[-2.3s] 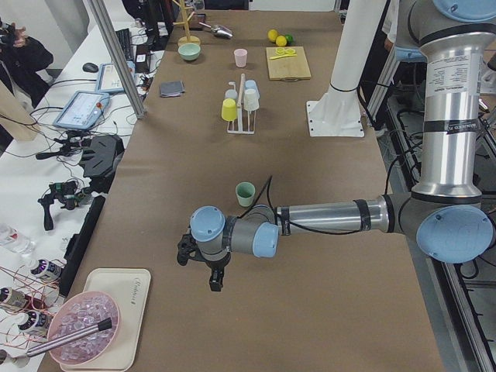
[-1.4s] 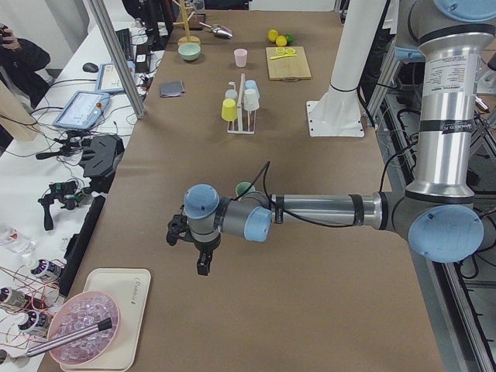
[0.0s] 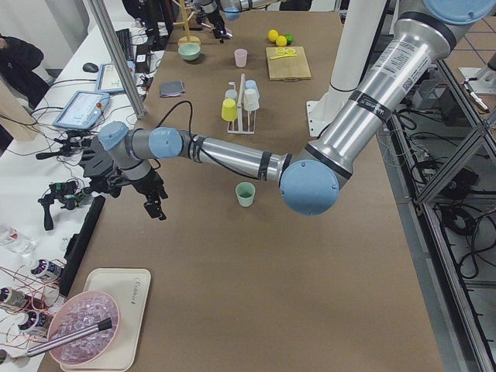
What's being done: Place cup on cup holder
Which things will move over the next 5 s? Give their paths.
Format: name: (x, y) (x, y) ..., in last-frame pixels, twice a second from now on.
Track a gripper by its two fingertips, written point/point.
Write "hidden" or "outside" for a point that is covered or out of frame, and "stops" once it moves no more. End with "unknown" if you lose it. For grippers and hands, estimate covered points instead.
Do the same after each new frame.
green cup: (245, 194) (245, 194) (245, 194) (245, 194) (245, 194) (245, 194) (247, 196) (242, 195) (232, 190) (204, 175) (176, 159)
pink cup: (240, 58) (240, 58) (240, 58) (240, 58) (240, 58) (240, 58) (241, 57) (238, 54) (235, 51) (228, 45) (220, 39)
robot's left gripper: (165, 219)/(166, 199) (183, 210)/(183, 192) (205, 205)/(205, 188) (224, 203)/(224, 187) (234, 203)/(235, 187) (239, 203)/(240, 187) (247, 208)/(248, 192) (250, 207)/(250, 195) (233, 204)/(232, 190) (203, 196)/(202, 183) (172, 170)/(173, 156)
robot's right gripper: (222, 43)/(224, 34) (216, 51)/(219, 43) (219, 56)/(220, 48) (227, 57)/(227, 49) (233, 59)/(232, 51) (237, 62)/(236, 54) (240, 64)/(240, 57) (241, 64)/(241, 58) (233, 57)/(233, 52) (223, 48)/(220, 47) (220, 42)/(213, 46)

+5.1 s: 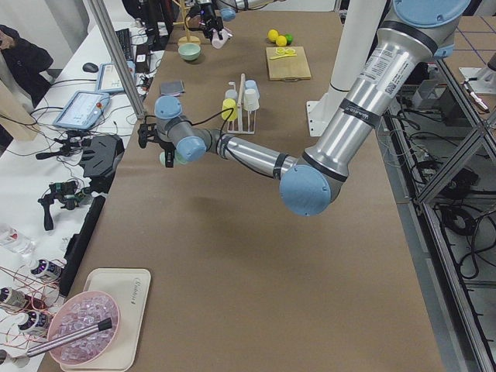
green cup: (172, 157) (174, 121) (176, 84) (193, 76) (215, 78) (236, 79) (241, 84) (244, 90) (245, 95) stops
pink cup: (219, 39) (224, 28) (229, 17) (232, 22) (235, 32) (239, 41) (229, 46) (221, 50) (219, 54) (225, 63) (228, 70)
robot's left gripper: (170, 166)/(171, 152) (159, 128)/(163, 114) (168, 91)/(175, 77) (189, 70)/(198, 56) (217, 75)/(225, 63) (231, 85)/(239, 72) (236, 93)/(243, 81) (238, 95)/(245, 84) (239, 100)/(245, 89) stops
robot's right gripper: (220, 39)/(213, 44) (231, 20)/(221, 28) (234, 10)/(224, 17) (238, 16)/(228, 20) (244, 27)/(234, 28) (245, 35)/(235, 36) (235, 40)/(223, 41) (227, 44)/(215, 45) (226, 49)/(214, 50) (232, 58)/(220, 60) (238, 63)/(226, 66)

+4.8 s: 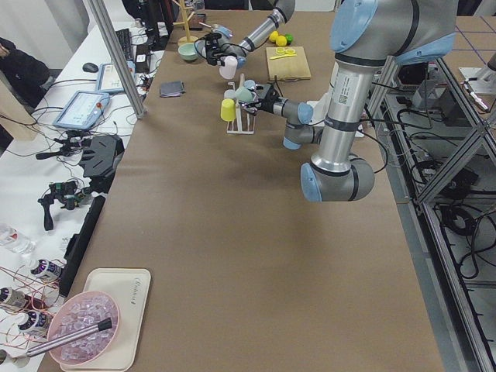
green cup: (245, 95) (247, 101) (248, 107) (250, 112) stops
pink cup: (228, 67) (229, 74) (230, 80) (231, 86) stops
robot's left gripper: (238, 102)/(245, 89) (238, 103)/(247, 87) (232, 96)/(241, 79) (205, 90)/(215, 73) (172, 103)/(182, 86) (150, 160)/(156, 144) (146, 230)/(151, 210) (161, 274)/(165, 250) (191, 273)/(195, 248) (226, 277)/(231, 252) (233, 286)/(236, 258)
robot's right gripper: (236, 61)/(224, 64) (239, 65)/(227, 68) (240, 67)/(228, 70) (241, 66)/(227, 71) (233, 58)/(216, 62) (230, 45)/(214, 53) (230, 30)/(223, 47) (218, 25)/(226, 41) (236, 47)/(247, 51) (252, 40)/(258, 37) (258, 24)/(257, 20)

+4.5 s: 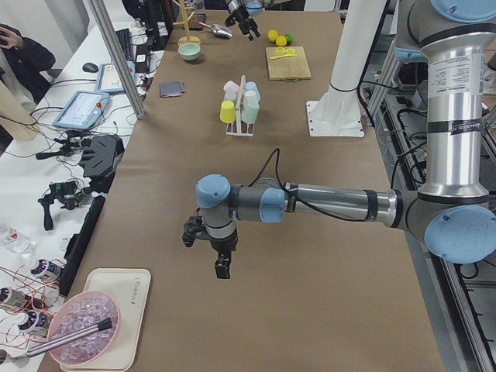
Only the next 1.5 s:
robot's left gripper: (226, 277)/(232, 252) (233, 286)/(236, 258) (226, 279)/(229, 252) (223, 274)/(227, 248)
robot's right gripper: (252, 40)/(258, 37) (258, 24)/(257, 20) (255, 17)/(254, 12) (252, 8)/(254, 2)

